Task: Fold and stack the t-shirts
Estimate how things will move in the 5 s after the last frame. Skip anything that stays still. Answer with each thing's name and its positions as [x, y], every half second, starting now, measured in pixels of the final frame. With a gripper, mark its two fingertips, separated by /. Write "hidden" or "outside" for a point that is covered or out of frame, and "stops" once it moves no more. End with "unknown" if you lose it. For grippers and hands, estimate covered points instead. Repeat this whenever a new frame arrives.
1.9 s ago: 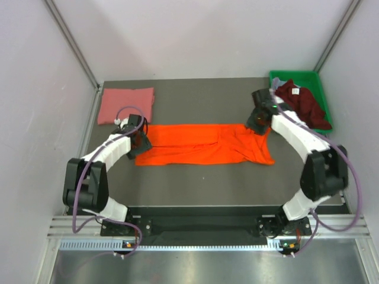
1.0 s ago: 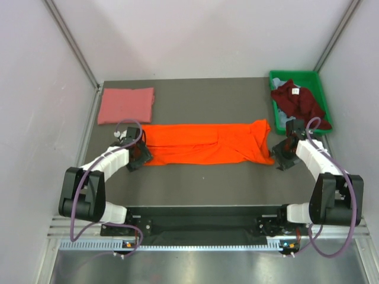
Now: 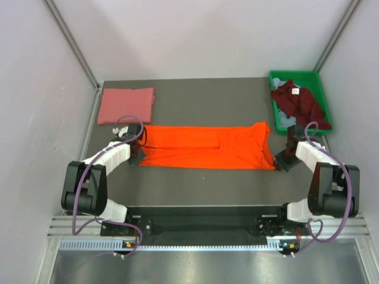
robot's left gripper: [138, 163]/[138, 163] [135, 161]/[143, 156] [158, 143]/[165, 139] [188, 130]/[195, 127] [210, 136]/[218, 134] [218, 139]/[225, 138] [221, 139]/[225, 138] [224, 138]/[224, 138] [224, 135]/[224, 135] [226, 131]/[226, 131] [200, 129]/[211, 127]
robot's right gripper: [276, 169]/[276, 169] [280, 165]/[285, 170] [250, 130]/[258, 132] [249, 130]/[254, 130] [248, 134]/[253, 134] [249, 133]/[250, 133] [249, 131]/[249, 131] [249, 128]/[249, 128] [252, 129]/[252, 129] [254, 129]/[254, 129] [254, 129]/[257, 130]

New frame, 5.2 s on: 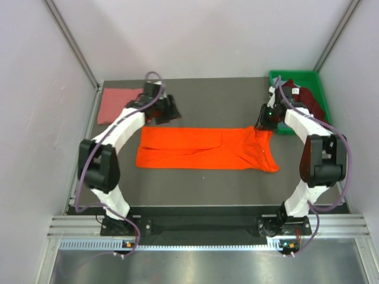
robot's left gripper: [171, 122]/[181, 118] [138, 148]/[149, 146] [135, 150]/[145, 148] [141, 153]/[141, 153] [138, 151]/[138, 151] [141, 151]/[141, 151] [141, 150]/[141, 150] [140, 150]/[147, 147] [137, 139]/[146, 135] [142, 162]/[151, 157] [143, 150]/[152, 144]
robot's right gripper: [254, 129]/[257, 130] [245, 144]/[247, 144] [245, 144]/[247, 144] [248, 144]/[249, 145] [252, 145]/[252, 145] [255, 143]/[256, 143] [265, 152]/[265, 153] [268, 154]/[269, 155] [261, 143]/[263, 144] [263, 160]/[265, 160] [263, 154]/[263, 154]

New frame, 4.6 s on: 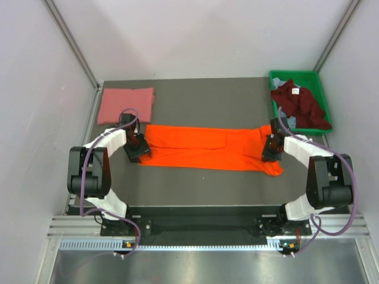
orange t-shirt: [212, 149] [212, 149] [213, 149] [213, 149] [213, 149] [212, 149] [212, 149] [207, 149] [203, 149] stops
robot's left gripper: [141, 162]/[150, 157] [144, 152]/[153, 146] [141, 163]/[150, 158] [135, 159]/[145, 154] [152, 147]/[161, 143] [145, 140]/[155, 136] [152, 144]/[161, 139] [143, 147]/[153, 142] [133, 163]/[143, 157] [134, 142]/[145, 137] [148, 143]/[159, 140]
robot's right gripper: [264, 160]/[265, 160] [262, 157]/[262, 157] [270, 166]/[270, 167] [270, 162]/[273, 163] [258, 138]/[262, 140] [256, 142]/[259, 143] [253, 140]/[257, 142] [244, 138]/[249, 139] [233, 134]/[237, 135] [239, 135]/[245, 137] [245, 137]/[250, 143]

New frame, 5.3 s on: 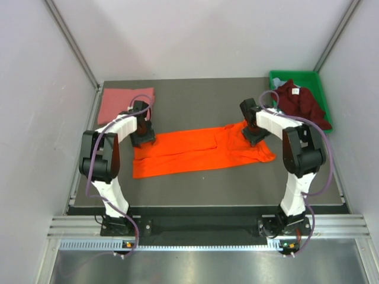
orange t-shirt: [203, 150] [203, 149] [204, 146] [204, 144] [204, 144] [202, 145] [199, 146] [196, 146] [194, 143] stops
robot's left gripper: [141, 147]/[152, 144] [137, 151]/[148, 146] [134, 154]/[145, 149] [132, 147]/[142, 145] [136, 144]/[138, 144] [136, 148]/[136, 148] [131, 152]/[131, 152] [135, 166]/[138, 165] [119, 160]/[128, 154] [140, 146]/[149, 142] [171, 151]/[181, 149]
robot's right gripper: [248, 139]/[253, 145] [250, 138]/[255, 143] [249, 126]/[254, 130] [243, 120]/[249, 124] [251, 121]/[257, 125] [256, 138]/[262, 142] [259, 137]/[264, 141] [251, 125]/[257, 127] [242, 110]/[249, 112] [241, 109]/[247, 111] [249, 100]/[254, 101]

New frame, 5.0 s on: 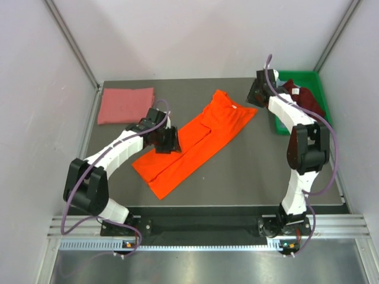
orange t-shirt: [194, 143] [194, 143] [194, 143] [194, 143] [194, 143] [195, 143] [196, 141] [202, 135] [204, 132] stops
robot's left gripper: [171, 152]/[181, 151] [165, 159]/[175, 159] [157, 143]/[167, 144] [130, 151]/[141, 148] [121, 158]/[132, 151] [125, 161]/[133, 156] [132, 160]/[134, 159] [143, 159]/[149, 155] [153, 164]/[160, 160] stops
robot's right gripper: [248, 101]/[254, 103] [243, 124]/[247, 127] [244, 119]/[248, 123] [251, 112]/[256, 116] [250, 111]/[255, 115] [254, 113]/[255, 114] [248, 106]/[248, 106] [244, 88]/[244, 88] [248, 91]/[253, 97] [237, 115]/[245, 121] [206, 162]/[213, 166]

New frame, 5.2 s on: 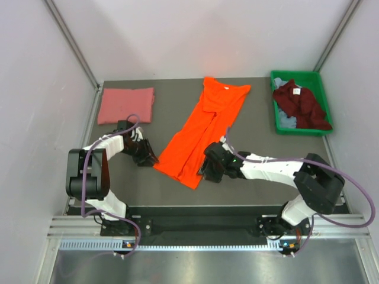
orange t-shirt: [204, 132] [204, 132] [204, 132] [206, 134] [208, 139] [211, 142] stops
robot's left gripper: [153, 165]/[158, 162] [154, 164]/[157, 163] [155, 165]/[155, 165] [162, 173]/[162, 173] [169, 186]/[173, 184] [166, 180]/[182, 173] [171, 151]/[184, 145] [165, 146]/[178, 141] [164, 148]/[178, 143] [165, 153]/[178, 148] [163, 161]/[176, 156]
robot's right gripper: [198, 173]/[205, 177] [194, 182]/[201, 185] [197, 184]/[198, 184] [202, 183]/[202, 183] [224, 193]/[224, 193] [232, 196]/[235, 197] [223, 185]/[223, 185] [210, 189]/[210, 189] [208, 189]/[208, 189] [212, 190]/[212, 190] [210, 193]/[210, 193]

